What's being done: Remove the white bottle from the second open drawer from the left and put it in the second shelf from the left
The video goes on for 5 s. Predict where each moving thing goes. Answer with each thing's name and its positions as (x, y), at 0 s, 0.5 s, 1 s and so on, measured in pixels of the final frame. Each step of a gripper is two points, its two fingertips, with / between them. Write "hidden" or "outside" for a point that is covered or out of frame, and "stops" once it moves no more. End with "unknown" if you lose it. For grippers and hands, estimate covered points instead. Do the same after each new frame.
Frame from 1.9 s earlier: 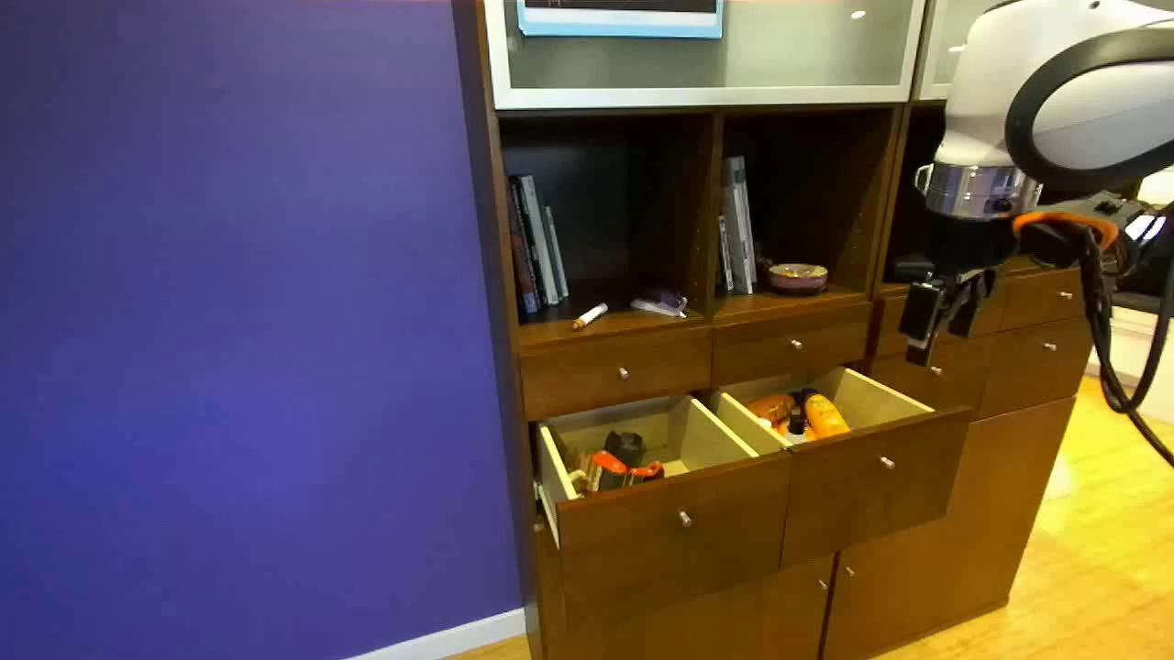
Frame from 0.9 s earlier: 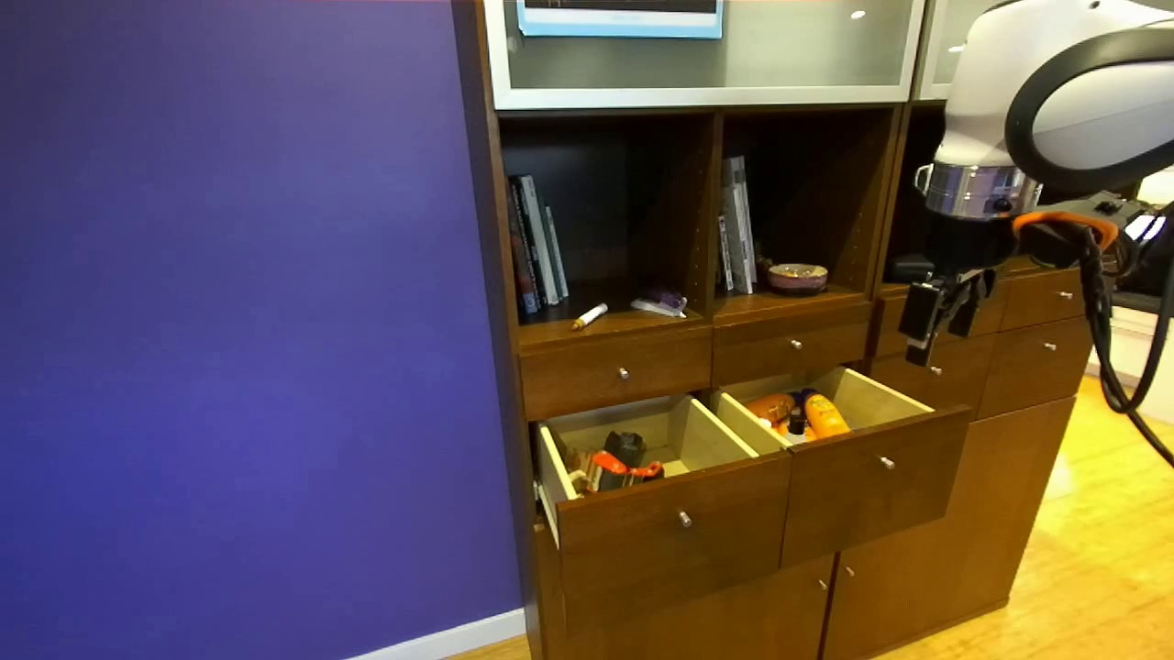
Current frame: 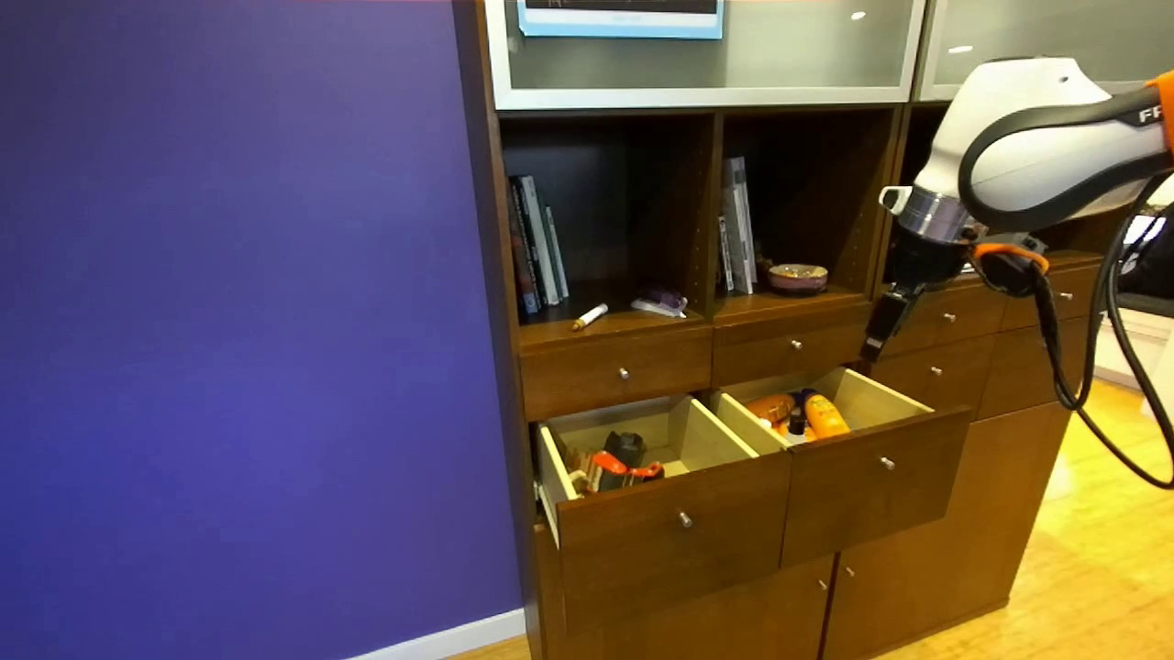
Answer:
gripper: (888, 332)/(868, 356) (866, 363)/(858, 387) (860, 376)/(856, 399) (848, 383)/(848, 406) (830, 386)/(834, 409) (821, 395)/(834, 419) (808, 400)/(826, 424) (800, 403)/(821, 427) (792, 407)/(816, 430) (792, 418)/(812, 436) (795, 426)/(804, 433)

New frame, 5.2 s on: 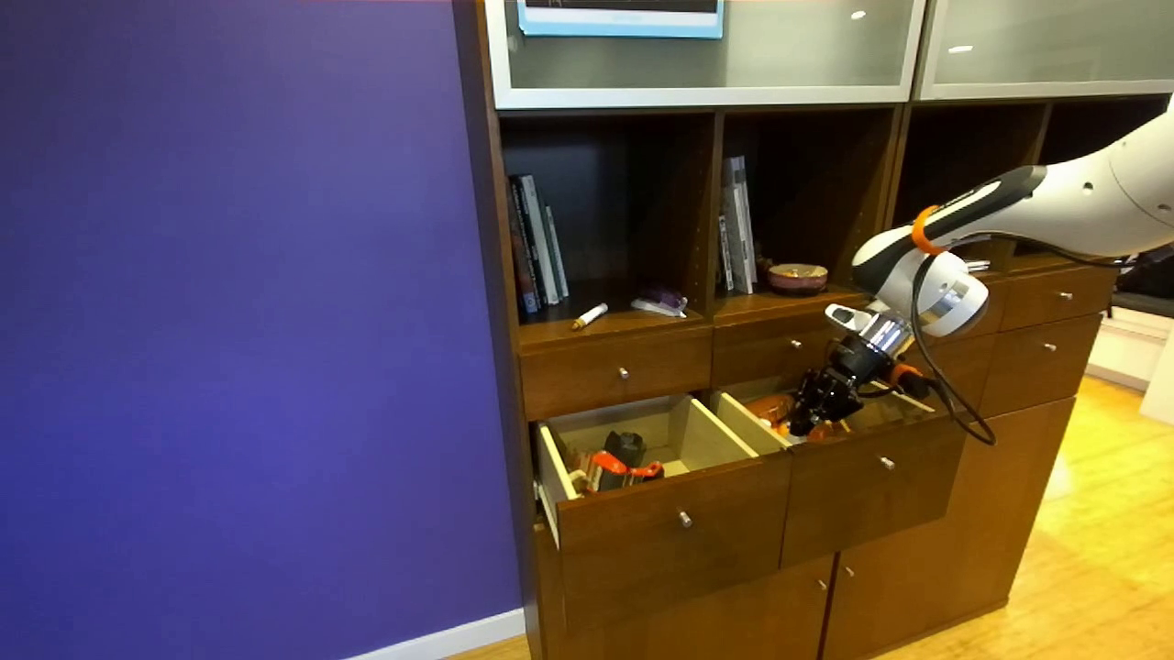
white bottle with blue label: (792, 449) (788, 431) (784, 392) (790, 343) (795, 298) (793, 259) (784, 253) (772, 262) stops
gripper: (795, 426)/(804, 433) (791, 412)/(799, 419) (786, 359)/(791, 364) (798, 309)/(799, 312) (809, 258)/(807, 258) (812, 216)/(807, 216) (798, 215)/(790, 216) (782, 228)/(773, 230) (775, 232)/(764, 234) (782, 225)/(758, 230) (788, 229)/(761, 233)

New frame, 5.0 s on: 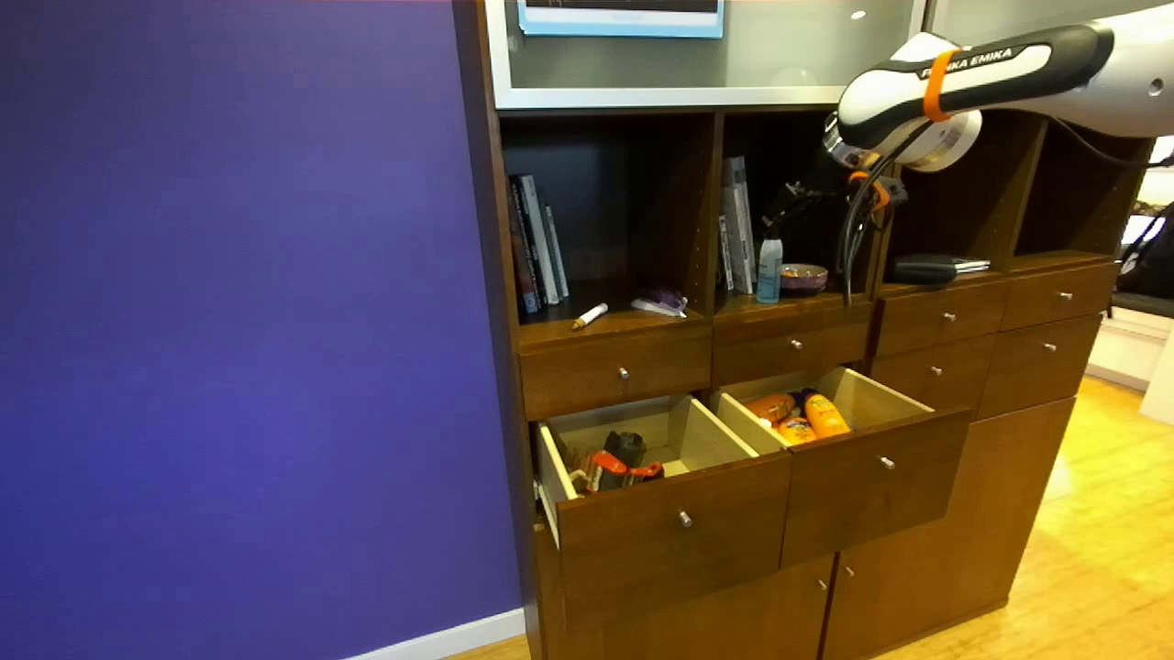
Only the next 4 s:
gripper: (788, 229)/(761, 233) (799, 251)/(772, 255) (794, 276)/(777, 278) (787, 288)/(785, 288) (780, 288)/(779, 288) (775, 291)/(774, 291) (785, 304)/(783, 304) (846, 295)/(829, 298) (917, 295)/(893, 309)

